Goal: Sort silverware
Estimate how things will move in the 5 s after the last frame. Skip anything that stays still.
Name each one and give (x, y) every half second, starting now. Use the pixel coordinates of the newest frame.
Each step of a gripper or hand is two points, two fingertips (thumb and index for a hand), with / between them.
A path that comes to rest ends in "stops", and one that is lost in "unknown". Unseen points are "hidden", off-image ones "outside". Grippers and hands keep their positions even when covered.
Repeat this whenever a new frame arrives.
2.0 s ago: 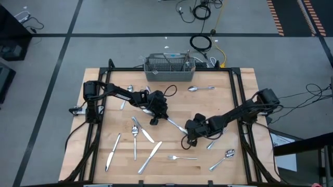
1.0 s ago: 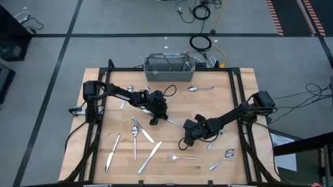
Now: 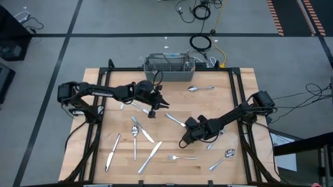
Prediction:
robot's left gripper: (169, 105)/(169, 107) (166, 112)/(166, 113) (167, 113)/(166, 113) (166, 112)/(166, 112) (166, 114)/(166, 114) (165, 114)/(165, 114) (165, 114)/(165, 114) (165, 114)/(165, 115) (165, 110)/(165, 111) (166, 112)/(166, 112) (168, 112)/(167, 112)
robot's right gripper: (188, 128)/(188, 127) (186, 127)/(186, 127) (183, 129)/(183, 129) (182, 129)/(182, 129) (183, 122)/(184, 120) (188, 127)/(192, 120) (183, 131)/(187, 124) (184, 131)/(189, 125) (186, 128)/(187, 127) stops

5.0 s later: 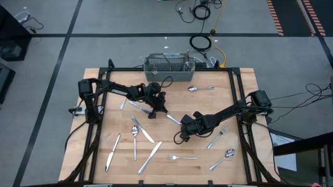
silver table knife: (178, 122) (178, 122) (178, 122) (178, 122) (178, 121) (178, 120) (183, 111) (179, 74) (174, 48) (183, 46) (178, 48)
robot's left gripper: (168, 112)/(167, 112) (167, 115)/(167, 115) (167, 115)/(167, 116) (167, 116)/(166, 116) (167, 115)/(167, 115) (167, 113)/(167, 114) (167, 104)/(167, 104) (161, 88)/(161, 89) (157, 85)/(157, 85) stops
robot's right gripper: (186, 127)/(186, 127) (185, 127)/(185, 127) (181, 128)/(185, 121) (182, 129)/(187, 121) (185, 126)/(186, 126) (185, 124)/(185, 124) (187, 114)/(187, 114) (190, 80)/(190, 80) (179, 53)/(179, 53) (184, 53)/(184, 53) (180, 53)/(180, 53)

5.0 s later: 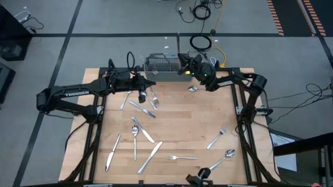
silver table knife: (178, 48) (172, 48) (172, 52) (172, 52) (172, 52) (170, 57) (167, 66) (166, 70) stops
human hand: outside outside outside outside outside outside outside (187, 186)/(189, 183) (185, 183)/(186, 175) (181, 180)/(180, 169) (178, 179)/(175, 168)
robot's left gripper: (156, 83)/(156, 83) (154, 84)/(155, 84) (154, 84)/(154, 84) (154, 84)/(154, 84) (154, 84)/(154, 84) (154, 84)/(154, 84) (154, 84)/(154, 84) (155, 84)/(155, 84) (152, 80)/(152, 80) stops
robot's right gripper: (180, 53)/(180, 53) (173, 52)/(173, 52) (174, 58)/(174, 58) (176, 56)/(176, 56) (176, 57)/(176, 57) (175, 58)/(175, 58) (175, 59)/(176, 58) (171, 61)/(173, 59) (164, 61)/(165, 56) (164, 67)/(164, 61) (160, 68)/(161, 62)

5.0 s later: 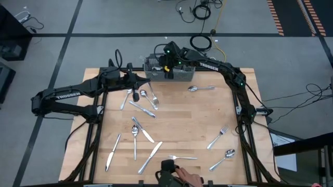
human hand: (178, 179)/(175, 168) (177, 179)/(175, 168) (180, 178)/(177, 168) (178, 178)/(176, 168) (177, 177)/(175, 167) (179, 179)/(176, 169) (180, 183)/(177, 174) (181, 183)/(179, 174) (188, 182)/(187, 173) (197, 183)/(196, 174) (196, 185)/(195, 177)
robot's right gripper: (160, 68)/(161, 62) (160, 71)/(160, 65) (161, 70)/(161, 65) (161, 67)/(161, 62) (160, 68)/(161, 63) (161, 69)/(162, 65) (162, 69)/(162, 69) (162, 63)/(162, 63) (167, 62)/(167, 62) (179, 66)/(179, 66) (177, 69)/(177, 69)

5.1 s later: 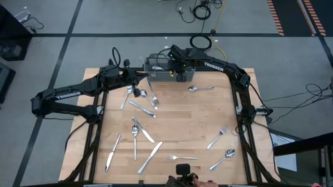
human hand: (195, 185)/(194, 178) (194, 184)/(193, 176) (195, 184)/(193, 175) (196, 184)/(195, 175) (198, 184)/(197, 176) (193, 183)/(192, 173) (188, 182)/(186, 171) (185, 181)/(183, 170) (184, 182)/(182, 170) (184, 182)/(182, 171) (182, 183)/(179, 173)
robot's right gripper: (177, 69)/(177, 69) (176, 68)/(176, 68) (176, 70)/(176, 70) (177, 70)/(177, 70) (181, 72)/(181, 72) (181, 73)/(181, 73) (174, 66)/(174, 66) (166, 66)/(166, 60) (166, 69)/(166, 63) (167, 69)/(167, 66) (164, 63)/(164, 63)

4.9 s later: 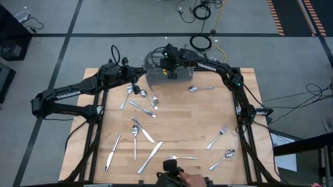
silver table knife: (170, 68) (166, 73) (165, 75) (172, 76) (175, 76) (175, 75) (176, 74) (177, 71) (177, 72) (181, 75) (183, 78)
gray mesh cutlery basket: (169, 68) (168, 85) (168, 89) (175, 90) (179, 91) (181, 92) (183, 93) (186, 95) (186, 95) (188, 98) (188, 101)
silver fork: (153, 95) (166, 117) (175, 126) stops
silver spoon: (200, 88) (200, 88) (200, 88) (205, 91) (209, 94) (212, 96) (215, 99) stops
silver fork: (149, 66) (149, 92) (151, 99) (156, 98) (159, 98) (160, 98) (161, 98) (162, 98) (162, 98) (164, 99) (165, 100)
silver table knife: hidden (170, 81) (170, 85) (178, 86) (181, 87) (183, 88) (184, 89) (187, 91) (187, 91) (189, 95) (191, 99)
silver spoon: hidden hidden (183, 77) (190, 79) (194, 80) (195, 81) (197, 82) (201, 86) (201, 86) (204, 90) (206, 95)
human hand: (183, 182)/(180, 172) (178, 184)/(175, 177) (177, 185)/(175, 179) outside outside outside outside outside outside outside outside
robot's left gripper: (147, 71)/(147, 71) (147, 71)/(147, 71) (145, 68)/(145, 69) (144, 67)/(145, 67) (150, 68)/(150, 68) (149, 66)/(149, 67) (149, 66)/(149, 66) (150, 65)/(150, 65) (150, 65)/(151, 65) (150, 65)/(151, 65) (153, 61)/(153, 61)
robot's right gripper: (166, 65)/(166, 65) (162, 69)/(162, 68) (161, 70)/(161, 70) (164, 68)/(164, 68) (162, 68)/(162, 68) (162, 66)/(162, 66) (170, 71)/(170, 71) (169, 67)/(169, 67) (171, 68)/(171, 68) (175, 71)/(175, 71) (176, 72)/(176, 72)

